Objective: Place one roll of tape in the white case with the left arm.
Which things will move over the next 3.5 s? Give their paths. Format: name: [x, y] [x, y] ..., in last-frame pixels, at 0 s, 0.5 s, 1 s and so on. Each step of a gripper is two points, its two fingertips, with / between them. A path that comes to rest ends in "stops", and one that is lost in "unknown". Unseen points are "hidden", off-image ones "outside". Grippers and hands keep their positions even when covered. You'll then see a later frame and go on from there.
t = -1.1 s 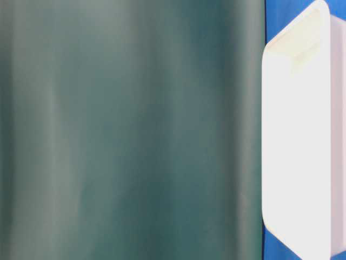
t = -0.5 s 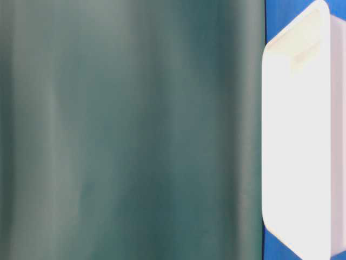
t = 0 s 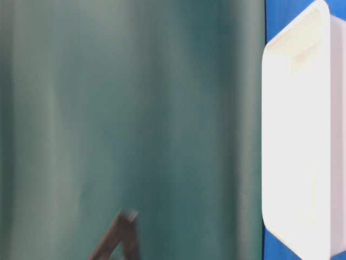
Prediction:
red tape roll: hidden hidden hidden hidden hidden [281, 145] [298, 144] [313, 142]
black robot gripper: [133, 215]/[122, 214] [277, 165]/[255, 144] outside outside outside [296, 141]/[288, 139] [308, 140]/[300, 138] [318, 140]/[310, 138]

